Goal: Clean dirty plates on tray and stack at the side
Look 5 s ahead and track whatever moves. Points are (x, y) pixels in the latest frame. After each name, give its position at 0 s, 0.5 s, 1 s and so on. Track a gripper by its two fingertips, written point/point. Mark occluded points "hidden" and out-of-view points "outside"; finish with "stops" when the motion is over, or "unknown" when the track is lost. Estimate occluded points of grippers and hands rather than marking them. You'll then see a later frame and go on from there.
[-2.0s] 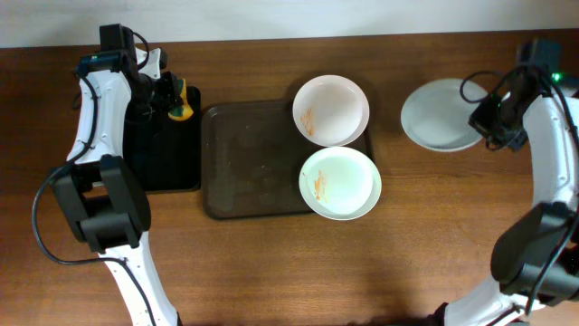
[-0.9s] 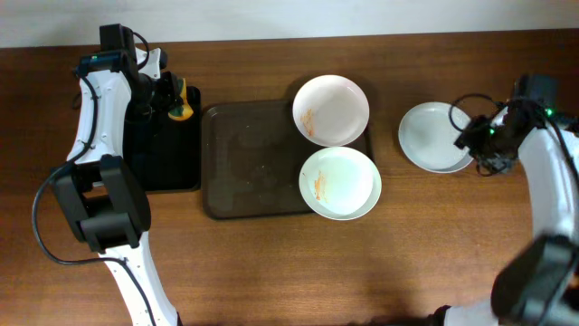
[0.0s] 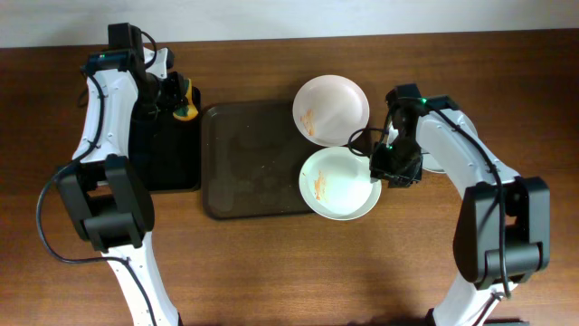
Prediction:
pale green plate: (340, 183) (336, 186) (296, 173) (278, 168) (275, 168) (271, 156) (266, 156) (264, 160) stops
yellow and green sponge: (186, 101) (186, 101) (185, 101) (196, 108) (215, 118) (229, 118) (234, 116) (234, 133) (235, 139) (239, 147) (239, 164)
robot's left gripper: (187, 103)/(187, 103) (187, 103)/(187, 103) (186, 103)/(186, 103) (186, 103)/(186, 103) (218, 118)/(218, 118) (231, 118)/(231, 118) (236, 117)/(236, 117) (239, 135)/(239, 135) (238, 137)/(238, 137) (246, 137)/(246, 137) (233, 160)/(233, 160)
robot's right gripper: (373, 182)/(387, 185) (374, 197)/(375, 197) (344, 190)/(344, 190) (301, 169)/(328, 176) (308, 162)/(325, 165) (308, 165)/(309, 166) (302, 165)/(302, 165) stops

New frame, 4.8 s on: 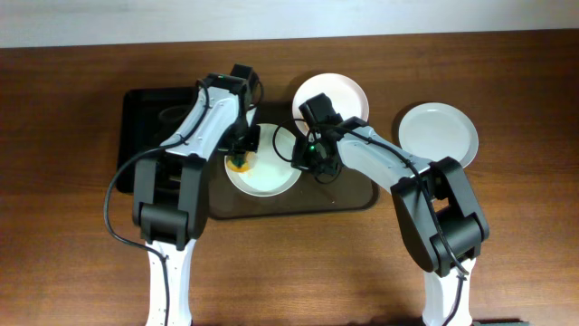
yellow and green sponge: (240, 159) (238, 170) (254, 169) (247, 167) (242, 161) (240, 153) (239, 150) (239, 148) (242, 144) (250, 136) (252, 129)
robot's left gripper: (243, 157)/(243, 157) (237, 171)/(237, 171) (258, 170)/(258, 170) (233, 156)/(233, 156) (268, 157)/(268, 157) (233, 160)/(233, 160) (266, 169)/(266, 169) (234, 160)/(234, 160) (247, 132)/(247, 132) (263, 158)/(263, 158) (250, 130)/(250, 130)

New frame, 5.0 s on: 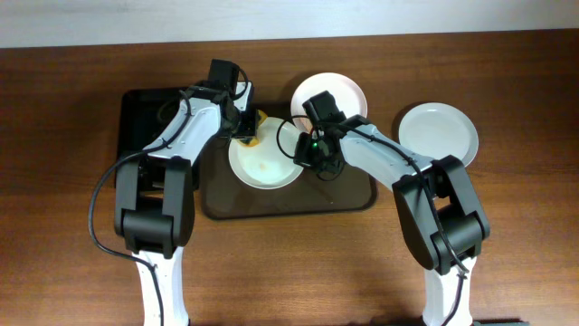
pale green plate: (268, 153) (266, 158) (266, 156) (264, 164) (264, 159) (261, 159) (261, 160) (264, 163) (282, 154) (287, 137) (298, 123)
yellow and green sponge: (252, 129) (264, 163) (254, 147) (246, 169) (243, 160) (233, 158) (258, 142) (223, 104) (213, 103) stops
robot's left gripper: (250, 130)/(250, 130) (265, 166)/(265, 166) (254, 142)/(254, 142) (242, 172)/(242, 172) (264, 153)/(264, 153) (232, 156)/(232, 156) (271, 150)/(271, 150) (221, 95)/(221, 95) (212, 106)/(212, 106) stops
robot's right gripper: (303, 163)/(304, 163) (303, 164)/(303, 165) (302, 165)/(302, 165) (301, 166)/(301, 166) (301, 166)/(301, 166) (298, 166)/(298, 166) (299, 167)/(299, 167) (299, 168)/(299, 168) (322, 148)/(322, 148) (316, 139)/(317, 139) (325, 130)/(326, 130)

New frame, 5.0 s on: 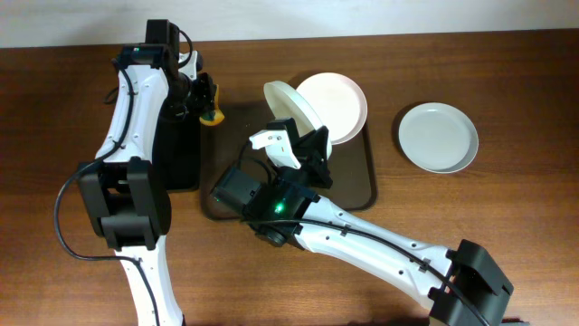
pale green plate: (298, 123) (312, 119) (441, 104) (449, 135) (438, 136) stops
pinkish white plate: (329, 109) (329, 109) (329, 109) (329, 109) (329, 109) (329, 109) (329, 109) (329, 109) (329, 114) (300, 142) (284, 155)
yellow and green sponge: (212, 106) (212, 106) (214, 107) (214, 107) (215, 107) (216, 110) (217, 113) stops
robot's left gripper: (213, 108)/(213, 108) (213, 108)/(213, 108) (216, 108)/(216, 108) (215, 108)/(215, 108) (216, 108)/(216, 108) (218, 108)/(218, 108) (220, 116)/(220, 116) stops
robot's right gripper: (325, 130)/(326, 130) (351, 124)/(351, 124) (479, 131)/(479, 131) (481, 157)/(481, 157) (427, 122)/(451, 137) (351, 117)/(364, 123) (349, 149)/(357, 152) (341, 141)/(351, 144) (343, 144)/(356, 148) (309, 184)/(325, 185) (310, 119)/(335, 114)

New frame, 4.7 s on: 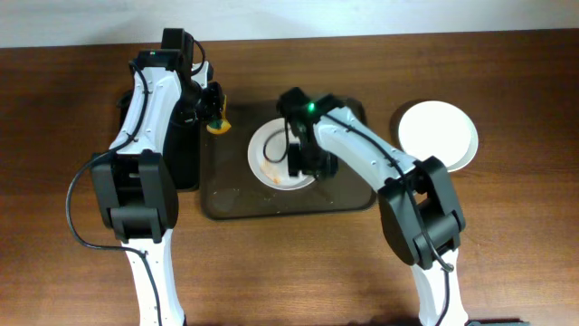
pinkish white plate: (287, 154) (283, 156) (279, 158) (272, 150) (289, 137) (284, 141) (278, 145) (278, 143) (277, 143) (271, 151) (278, 142)
yellow and green sponge: (218, 117) (218, 116) (218, 116) (218, 117) (227, 119) (250, 123) (255, 136) (262, 145) (265, 153) (244, 157) (266, 141)
robot's left gripper: (220, 117)/(220, 117) (220, 117)/(220, 117) (220, 116)/(220, 116) (220, 118)/(220, 118) (229, 119)/(229, 119) (251, 120)/(251, 120) (260, 132)/(260, 132) (264, 168)/(264, 168) (266, 145)/(266, 145) (244, 157)/(244, 157) (270, 141)/(270, 141)
robot's right gripper: (297, 175)/(320, 174) (316, 130)/(337, 124) (309, 151)/(313, 151) (309, 158)/(309, 158) (324, 147)/(324, 147) (321, 154)/(321, 154) (314, 153)/(314, 153) (313, 154)/(313, 154) (313, 153)/(313, 153) (308, 156)/(308, 156) (312, 153)/(312, 153)

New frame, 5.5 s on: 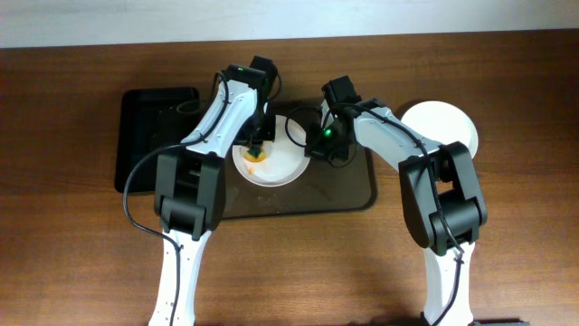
yellow and green sponge: (256, 151) (255, 156) (255, 159) (256, 161) (257, 161) (257, 150) (262, 143) (269, 145) (248, 147) (252, 149) (271, 146)
robot's left gripper: (257, 150)/(257, 150) (257, 154)/(257, 154) (252, 165)/(252, 165) (256, 169)/(256, 169) (248, 164)/(248, 164) (242, 150)/(242, 150) (259, 146)/(259, 146) (271, 143)/(271, 143) (256, 145)/(256, 145) (259, 143)/(259, 143) (273, 150)/(273, 150)

